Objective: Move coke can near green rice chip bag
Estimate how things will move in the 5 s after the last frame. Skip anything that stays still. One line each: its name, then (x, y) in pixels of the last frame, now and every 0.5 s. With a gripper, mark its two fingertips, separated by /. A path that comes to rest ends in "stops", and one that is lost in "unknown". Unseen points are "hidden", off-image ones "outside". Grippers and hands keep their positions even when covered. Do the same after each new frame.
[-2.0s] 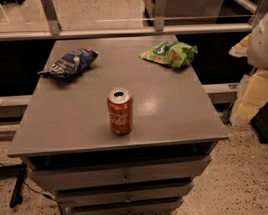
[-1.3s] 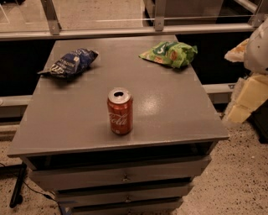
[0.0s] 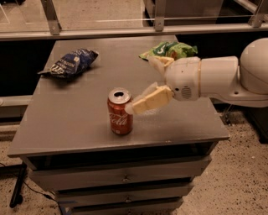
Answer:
red coke can: (121, 112) (121, 112) (121, 112) (121, 112) (121, 112) (120, 112) (119, 113) (118, 114) (120, 114) (142, 109) (164, 104)
robot gripper: (128, 109)/(149, 58) (104, 107)/(130, 55) (90, 111)/(118, 60) (96, 119)/(120, 67) (98, 124)/(121, 73) (96, 131)/(118, 79) (96, 138)/(117, 87) (97, 133)/(115, 95) (101, 126)/(115, 100) (125, 120)/(139, 99) (150, 113)/(162, 98)

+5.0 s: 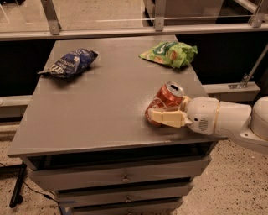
red coke can: (164, 104) (171, 88) (178, 72) (185, 62) (192, 66) (195, 67) (191, 65) (192, 65) (192, 65) (177, 71) (164, 76)
robot gripper: (150, 113)/(162, 98) (157, 97)/(169, 82) (163, 82)/(175, 67) (170, 72)/(181, 57) (178, 76)/(187, 60) (183, 77)/(190, 61) (180, 74)/(187, 58) (180, 75)/(187, 58) (180, 76)/(188, 58) (180, 89)/(203, 66) (192, 97)/(220, 72)

